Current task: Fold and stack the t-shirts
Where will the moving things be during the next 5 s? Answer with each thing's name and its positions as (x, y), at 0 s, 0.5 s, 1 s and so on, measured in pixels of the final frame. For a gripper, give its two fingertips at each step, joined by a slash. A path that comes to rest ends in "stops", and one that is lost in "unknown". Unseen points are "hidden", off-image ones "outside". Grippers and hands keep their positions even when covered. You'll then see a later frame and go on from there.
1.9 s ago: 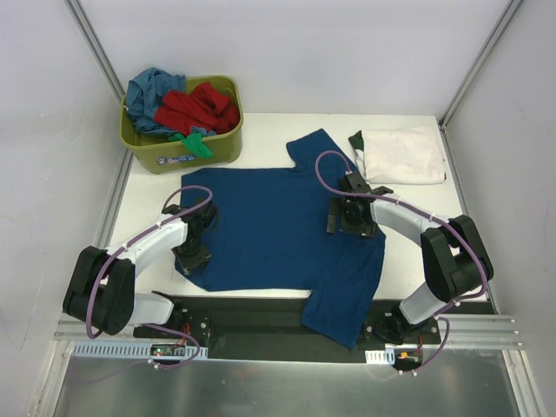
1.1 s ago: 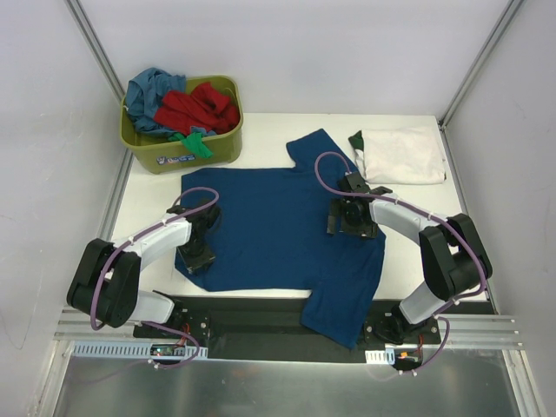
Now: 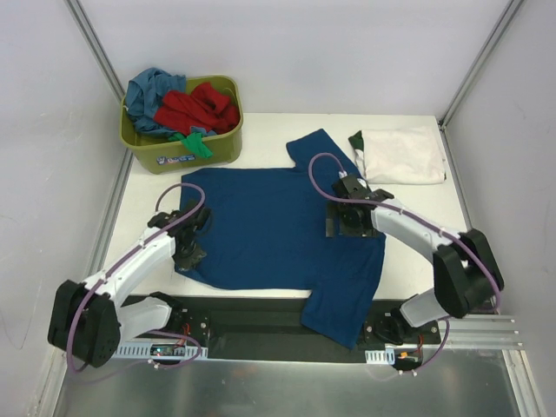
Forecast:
dark blue t-shirt: (286, 232) (286, 232) (286, 232) (286, 232) (285, 226) (283, 215) (282, 209) (282, 206) (282, 206) (280, 205) (277, 203)
robot's left gripper: (190, 267)/(191, 266) (190, 267)/(191, 267) (191, 266)/(191, 266) (191, 267)/(191, 266) (191, 262)/(192, 261) (183, 245)/(184, 244) (181, 238)/(182, 237) (182, 235)/(183, 234) (171, 241)/(193, 224) (173, 244)/(198, 223) (175, 252)/(199, 232)
robot's right gripper: (332, 235)/(361, 235) (318, 326)/(342, 304) (337, 343)/(354, 327) (346, 339)/(347, 338) (341, 292)/(341, 292) (345, 242)/(345, 242) (347, 219)/(347, 219) (343, 203)/(343, 203) (333, 193)/(351, 188) (313, 216)/(340, 218) (296, 197)/(320, 205)

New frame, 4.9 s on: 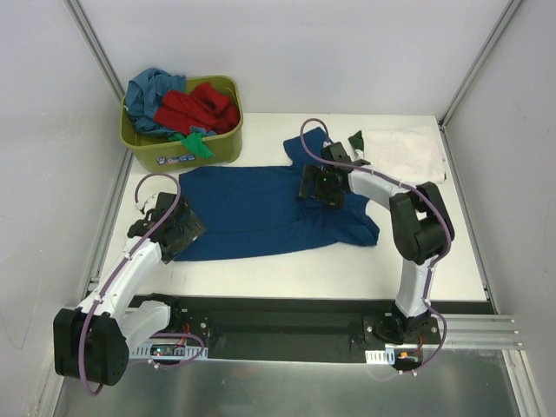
dark blue t-shirt: (278, 203) (269, 197) (269, 197) (286, 211) (288, 232) stops
robot's left gripper: (175, 252)/(199, 232) (176, 252)/(201, 231) (193, 243)/(216, 225) (195, 252)/(217, 233) (197, 280)/(218, 258) (180, 250)/(204, 229) (174, 250)/(199, 229) (174, 250)/(199, 229) (179, 251)/(203, 231) (188, 274)/(213, 255) (188, 274)/(212, 254)
robot's right gripper: (297, 199)/(322, 207) (294, 185)/(318, 192) (317, 206)/(343, 213) (331, 238)/(356, 249) (348, 265)/(374, 277) (326, 232)/(350, 242) (329, 228)/(330, 229) (296, 217)/(312, 217) (315, 225)/(344, 225) (352, 266)/(381, 276) (364, 267)/(390, 283)

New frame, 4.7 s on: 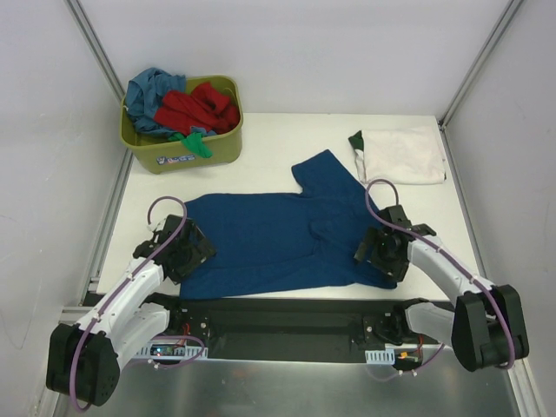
dark blue t-shirt: (289, 235) (290, 236) (291, 237) (291, 237) (291, 237) (291, 238) (291, 238) (291, 242) (291, 249) (290, 254) (290, 255)
robot's left gripper: (188, 273)/(212, 254) (182, 268)/(207, 248) (168, 216)/(189, 198) (179, 208)/(191, 198) (189, 205)/(191, 204) (192, 204)/(193, 204) (194, 206)/(195, 205) (198, 215)/(199, 214) (196, 229)/(197, 228) (189, 225)/(190, 224) (186, 221)/(187, 221)
robot's right gripper: (357, 264)/(384, 278) (365, 242)/(391, 256) (342, 160)/(369, 167) (325, 146)/(349, 150) (317, 144)/(340, 147) (315, 154)/(329, 155) (323, 161)/(323, 161) (324, 172)/(324, 172) (345, 210)/(345, 210) (371, 217)/(371, 217) (373, 210)/(373, 210)

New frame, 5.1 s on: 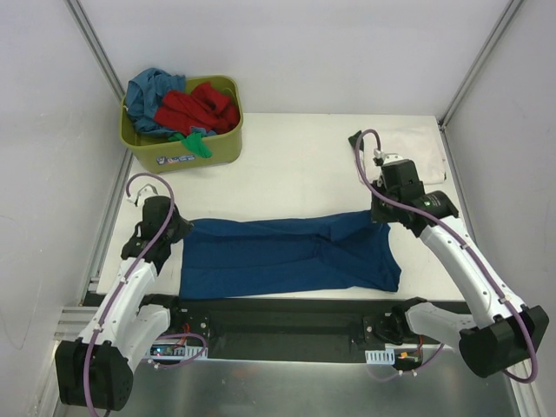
dark blue t-shirt: (290, 255) (290, 256) (291, 257) (291, 258) (291, 258) (291, 258) (291, 258) (291, 258) (291, 258) (274, 260) (273, 261)
robot's left gripper: (186, 222)/(187, 222) (187, 247)/(189, 245) (180, 256)/(200, 234) (206, 238)/(231, 222) (208, 244)/(235, 231) (209, 233)/(236, 221) (209, 237)/(236, 225) (209, 240)/(236, 228) (214, 240)/(241, 229) (181, 268)/(208, 252) (183, 263)/(210, 245)
robot's right gripper: (375, 213)/(375, 213) (379, 240)/(379, 240) (376, 255)/(410, 259) (327, 235)/(355, 237) (322, 266)/(350, 263) (320, 260)/(348, 257) (316, 263)/(343, 262) (331, 283)/(358, 282) (322, 261)/(351, 260) (330, 263)/(358, 264) (327, 253)/(355, 254)

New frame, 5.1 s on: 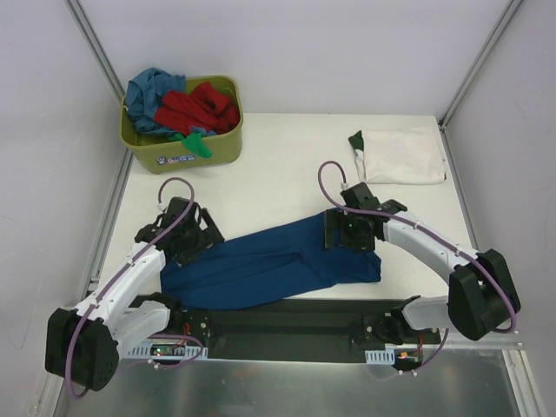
dark blue t-shirt: (273, 261) (273, 257) (277, 236) (287, 225) (293, 222) (293, 222) (294, 217) (297, 206) stops
robot's left gripper: (196, 256)/(222, 240) (208, 258)/(234, 245) (233, 258)/(258, 246) (268, 275)/(295, 268) (248, 266)/(275, 261) (255, 250)/(284, 248) (245, 261)/(274, 259) (232, 271)/(259, 266) (220, 284)/(246, 276) stops
robot's right gripper: (324, 249)/(351, 251) (316, 237)/(341, 246) (310, 183)/(331, 195) (295, 157)/(314, 169) (306, 155)/(329, 163) (294, 217)/(320, 220) (291, 200)/(316, 206) (286, 208)/(313, 205) (281, 261)/(308, 249) (290, 259)/(317, 249) (318, 265)/(347, 258)

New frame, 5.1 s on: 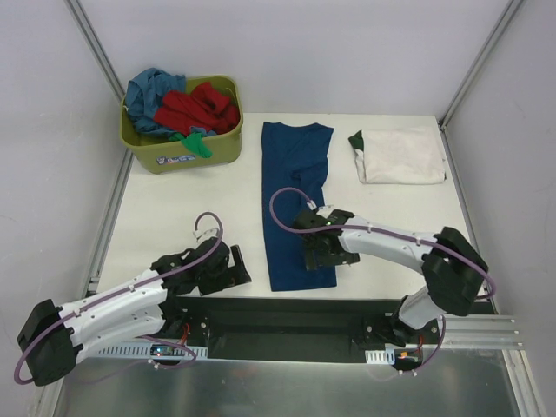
dark blue t-shirt: (298, 204) (298, 204) (298, 204) (298, 204) (298, 204) (297, 206) (296, 207) (295, 210) (295, 211) (295, 215) (294, 220)
robot's left gripper: (222, 286)/(250, 278) (252, 278)/(281, 275) (270, 280)/(293, 283) (271, 285)/(279, 286) (274, 285)/(275, 285) (270, 287)/(272, 287) (243, 301)/(255, 301) (261, 276)/(281, 278) (255, 286)/(272, 289) (262, 290)/(263, 290) (253, 307)/(254, 307)
robot's right gripper: (318, 266)/(348, 261) (325, 272)/(352, 276) (325, 276)/(336, 278) (323, 276)/(335, 279) (321, 279)/(340, 282) (334, 283)/(334, 283) (333, 284)/(333, 284) (327, 295)/(327, 295) (329, 295)/(329, 295) (329, 295)/(329, 295) (322, 311)/(322, 311)

